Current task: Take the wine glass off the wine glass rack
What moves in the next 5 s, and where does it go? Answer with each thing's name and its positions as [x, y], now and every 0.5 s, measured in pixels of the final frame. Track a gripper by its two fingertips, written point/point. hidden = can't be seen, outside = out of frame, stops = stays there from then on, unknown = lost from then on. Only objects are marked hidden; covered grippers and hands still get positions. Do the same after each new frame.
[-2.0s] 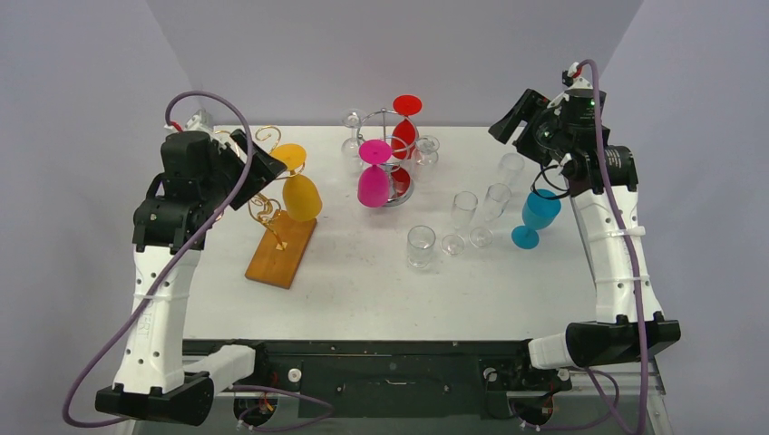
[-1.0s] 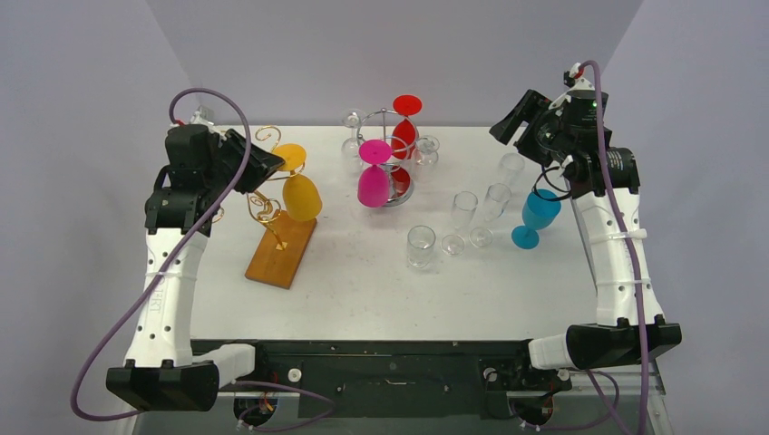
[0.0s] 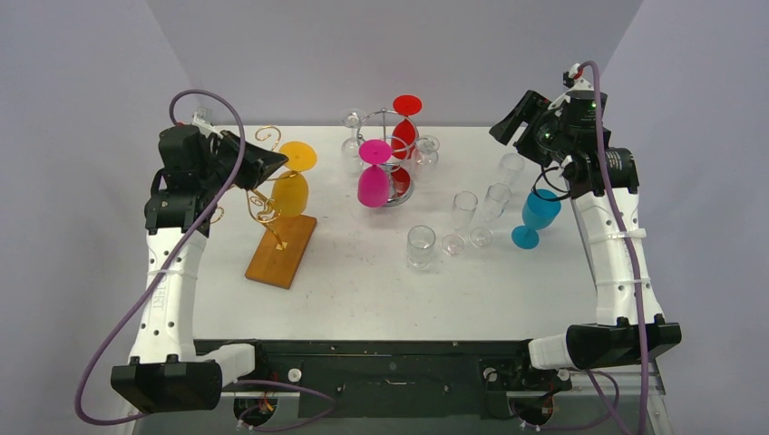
yellow wine glass: [292, 181] [297, 185] [293, 186] [288, 183] [287, 184] [287, 178] [289, 171] [306, 153] [331, 132] [375, 103] [412, 85]
robot's left gripper: [285, 158]/[285, 156] [286, 163]/[286, 162] [281, 166]/[281, 164] [272, 163]/[273, 162] [268, 158]/[268, 156] [264, 153]/[264, 151] [266, 146]/[266, 144] [276, 130]/[276, 129] [313, 107]/[313, 105] [343, 71]/[343, 70] [377, 57]/[377, 55]
robot's right gripper: [493, 130]/[518, 144] [492, 132]/[518, 145] [492, 132]/[517, 146] [492, 132]/[518, 146] [492, 132]/[517, 146] [492, 132]/[518, 146] [493, 132]/[519, 146] [494, 133]/[520, 146] [490, 126]/[516, 142] [453, 106]/[474, 122] [440, 96]/[451, 109]

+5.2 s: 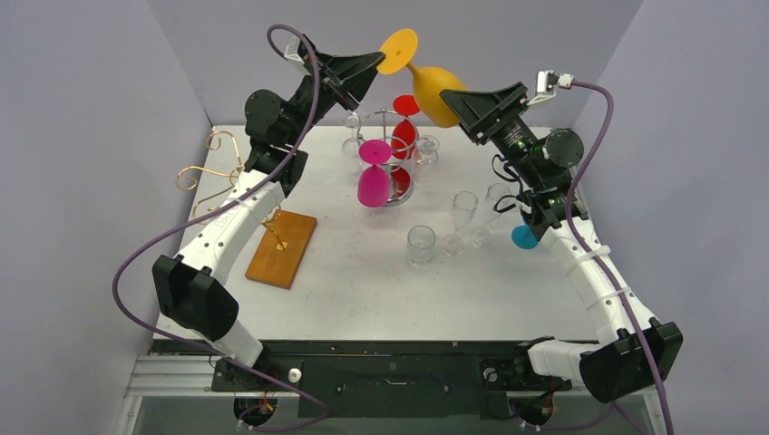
yellow wine glass: [425, 82] [441, 83] [518, 107] [569, 134] [568, 154] [558, 164] [549, 174] [543, 183] stops
robot's left gripper: [384, 54]/[383, 53] [385, 53]/[380, 47] [399, 94]/[379, 63] [383, 154]/[400, 139] [347, 168]/[380, 171] [344, 165]/[379, 169] [347, 166]/[381, 170] [348, 168]/[382, 172] [348, 169]/[382, 173] [349, 170]/[383, 175] [349, 167]/[384, 165]
robot's right gripper: [443, 91]/[447, 102] [456, 86]/[455, 86] [485, 97]/[486, 98] [581, 136]/[584, 138] [565, 139]/[568, 141] [559, 144]/[561, 146] [541, 161]/[544, 163] [535, 167]/[539, 169] [535, 170]/[540, 173] [537, 160]/[547, 166] [551, 138]/[570, 152]

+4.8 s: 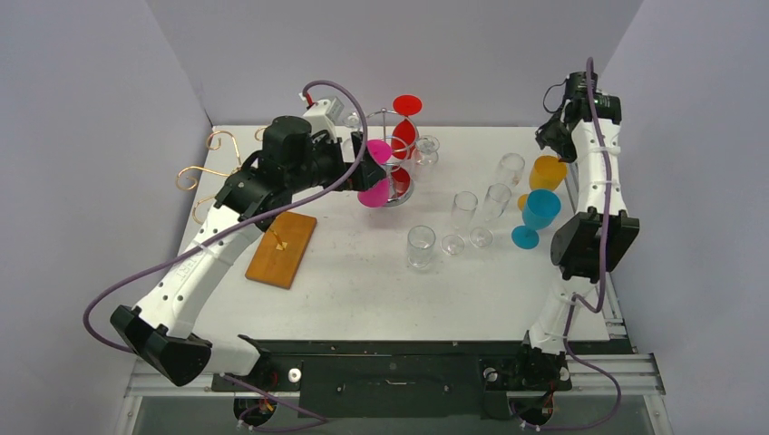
pink wine glass: [375, 174] [375, 174] [375, 174] [375, 174] [375, 174] [374, 174] [368, 172] [362, 176] [356, 179] [362, 182] [377, 185]
robot's left gripper: [351, 171]/[385, 173] [345, 160]/[374, 150] [360, 158]/[372, 151] [359, 164]/[369, 156] [360, 159]/[368, 152] [363, 160]/[369, 153] [367, 158]/[369, 156] [364, 157]/[365, 156] [359, 160]/[360, 159] [359, 165]/[360, 164] [371, 169]/[372, 167]
robot's right gripper: [545, 149]/[560, 160] [544, 126]/[565, 144] [524, 123]/[543, 140] stops

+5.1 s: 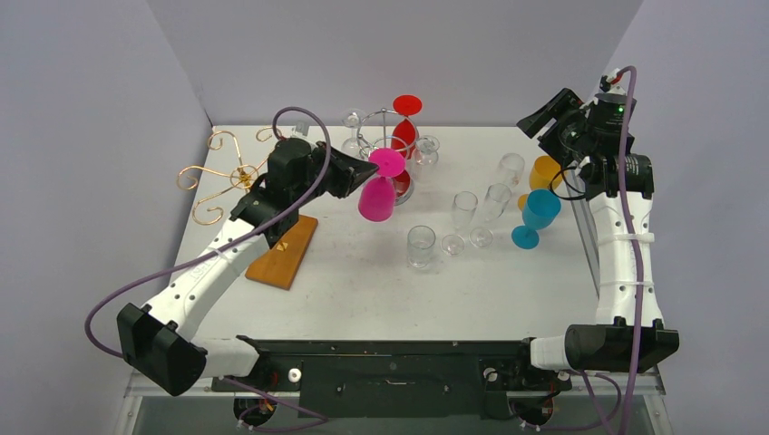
pink wine glass: [381, 186] [400, 178] [418, 136] [434, 94] [443, 80] [462, 91] [497, 118] [535, 184] [543, 247] [529, 252] [521, 248]
robot's left gripper: [376, 167]/[376, 166] [392, 160]/[392, 158] [401, 120]/[401, 119] [400, 70]/[400, 69] [400, 59]/[399, 58] [409, 71]/[403, 63] [406, 112]/[392, 80] [377, 173]/[399, 159] [351, 197]/[382, 194] [347, 187]/[381, 186] [348, 175]/[381, 173]
robot's right gripper: [520, 123]/[540, 141] [518, 124]/[538, 141] [506, 122]/[528, 141] [474, 108]/[484, 126] [469, 87]/[465, 97] [474, 84]/[473, 84] [494, 102]/[494, 103] [531, 170]/[534, 172] [531, 241]/[535, 243] [511, 240]/[515, 242] [509, 234]/[513, 235]

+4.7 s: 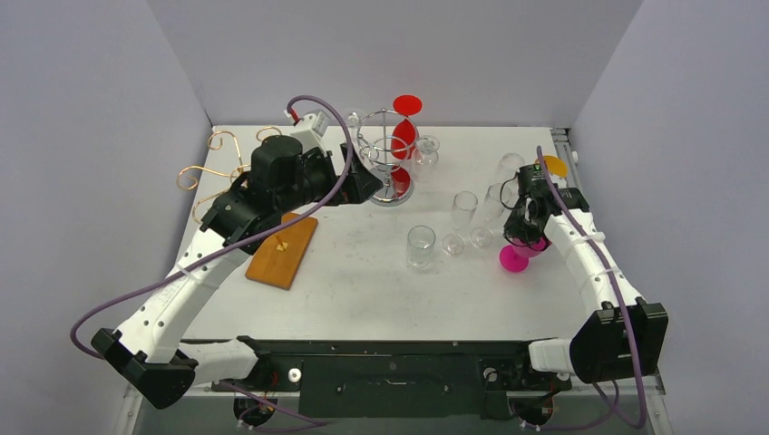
robot's left gripper: [347, 184]/[381, 182] [348, 174]/[381, 171] [348, 172]/[382, 169] [352, 165]/[386, 162] [355, 142]/[391, 135] [352, 140]/[387, 131] [348, 148]/[384, 141] [349, 151]/[383, 144] stops
robot's right gripper: [511, 236]/[515, 238] [507, 237]/[510, 239] [503, 237]/[514, 242] [513, 227]/[530, 235] [515, 181]/[538, 195] [450, 140]/[469, 154] [429, 133]/[440, 145] [429, 138]/[440, 150] [429, 141]/[437, 152] stops

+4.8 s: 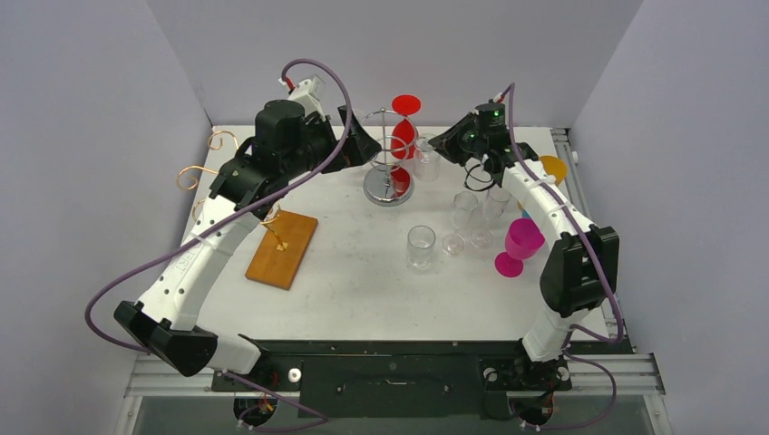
clear short-stemmed wine glass: [427, 157] [431, 161] [432, 162] [434, 161] [434, 162] [439, 158] [450, 157] [453, 139] [449, 103] [438, 83] [432, 82]
robot's left gripper: [345, 154]/[379, 146] [343, 154]/[377, 146] [345, 152]/[378, 143] [345, 151]/[378, 142] [346, 154]/[378, 144] [347, 154]/[379, 145] [349, 155]/[381, 145] [361, 155]/[392, 145] [394, 127]/[414, 116] [410, 107]/[419, 97] [415, 92]/[417, 90]
robot's right gripper: [429, 143]/[432, 147] [433, 146]/[436, 150] [435, 146]/[436, 149] [437, 145]/[438, 148] [438, 146]/[439, 149] [445, 141]/[446, 144] [456, 141]/[457, 144] [463, 126]/[464, 129] [470, 85]/[469, 89] [464, 65]/[461, 69] [463, 65]/[459, 69]

